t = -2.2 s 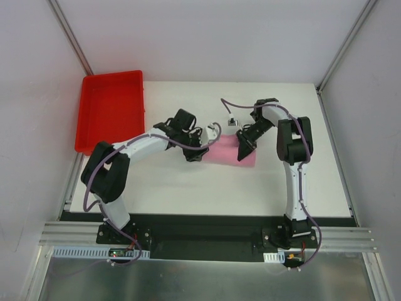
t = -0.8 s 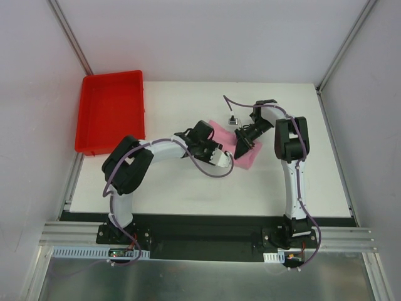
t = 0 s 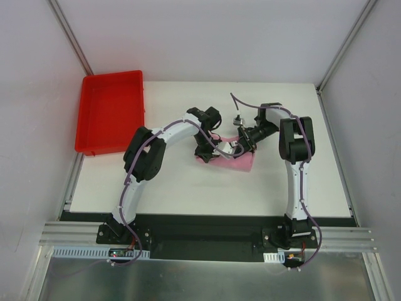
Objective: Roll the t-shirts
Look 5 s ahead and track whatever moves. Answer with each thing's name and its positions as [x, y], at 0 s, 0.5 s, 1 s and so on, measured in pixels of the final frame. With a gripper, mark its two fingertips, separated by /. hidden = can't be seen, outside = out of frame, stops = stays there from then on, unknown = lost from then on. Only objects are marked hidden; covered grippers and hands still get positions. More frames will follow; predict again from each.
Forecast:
pink t-shirt: [226, 154] [227, 160] [229, 156] [231, 151] [232, 149] [232, 149] [223, 161] [220, 180] [220, 180] [219, 178] [218, 176]
robot's left gripper: [207, 162]/[207, 163] [207, 161]/[207, 162] [202, 152]/[202, 162] [204, 148]/[202, 160] [212, 145]/[208, 154] [214, 144]/[214, 145] [208, 161]/[207, 162] [205, 176]/[205, 177] [206, 177]/[206, 178] [207, 179]/[207, 179] [203, 174]/[203, 175]
robot's right gripper: [234, 158]/[237, 160] [237, 171]/[239, 168] [238, 166]/[239, 166] [238, 164]/[238, 165] [238, 163]/[238, 164] [237, 163]/[238, 164] [241, 156]/[244, 157] [267, 158]/[280, 140] [247, 197]/[247, 175] [242, 193]/[241, 173] [240, 183]/[239, 180]

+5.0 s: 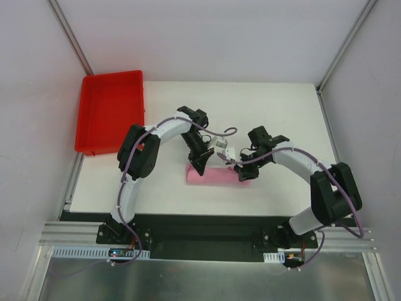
pink t-shirt: [217, 176] [214, 173] [212, 166] [212, 163] [212, 162] [213, 162] [213, 160] [216, 155] [221, 148] [216, 155] [211, 159]
robot's left gripper: [202, 174]/[202, 174] [198, 169]/[198, 169] [195, 160]/[196, 160] [179, 148]/[180, 149] [207, 157]/[205, 167] [220, 153]/[217, 164] [217, 156]/[213, 168] [222, 153]/[216, 164] [224, 153]/[219, 160] [219, 154]/[216, 160] [215, 160]/[214, 166]
robot's right gripper: [240, 180]/[239, 178] [237, 177]/[236, 175] [233, 170]/[233, 170] [232, 167]/[233, 166] [232, 166]/[233, 166] [232, 166]/[233, 166] [232, 165]/[233, 166] [234, 165]/[234, 165] [234, 163]/[235, 164] [261, 146]/[266, 144] [268, 151]/[274, 151]

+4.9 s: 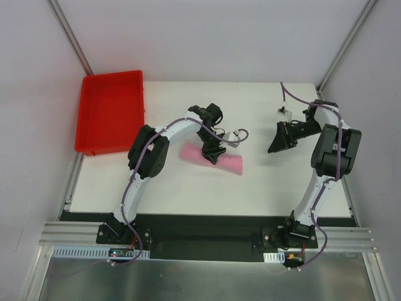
pink t-shirt: [211, 159] [209, 162] [196, 159] [169, 123] [141, 118] [121, 116] [116, 124] [116, 137] [117, 140] [118, 143] [118, 145]
red plastic bin: [111, 112] [111, 112] [111, 112] [111, 112] [111, 112] [111, 112] [111, 112] [112, 114] [113, 117] [113, 121] [113, 122]
robot's left gripper: [216, 159]/[214, 165] [214, 164]/[213, 169] [203, 154]/[202, 159] [173, 110]/[174, 116] [142, 105]/[145, 111] [118, 108]/[121, 114] [114, 113]/[116, 120] [120, 134]/[121, 140] [119, 136]/[120, 144] [113, 122]/[120, 144] [113, 122]/[120, 129]
robot's right gripper: [268, 151]/[274, 151] [268, 153]/[274, 152] [271, 150]/[277, 147] [271, 156]/[278, 154] [271, 160]/[278, 157] [274, 175]/[283, 170] [276, 181]/[286, 175] [278, 182]/[287, 177] [278, 183]/[288, 178] [277, 179]/[287, 174] [275, 172]/[283, 167]

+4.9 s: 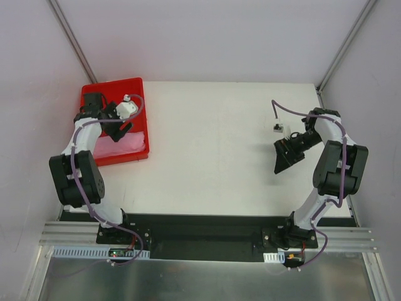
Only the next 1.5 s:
robot's left gripper: [112, 122]/[123, 135] [118, 136]/[119, 136] [112, 136]/[131, 144] [138, 107]/[157, 122]
robot's right gripper: [275, 172]/[284, 167] [273, 172]/[281, 168] [274, 163]/[283, 158] [282, 133]/[301, 128]

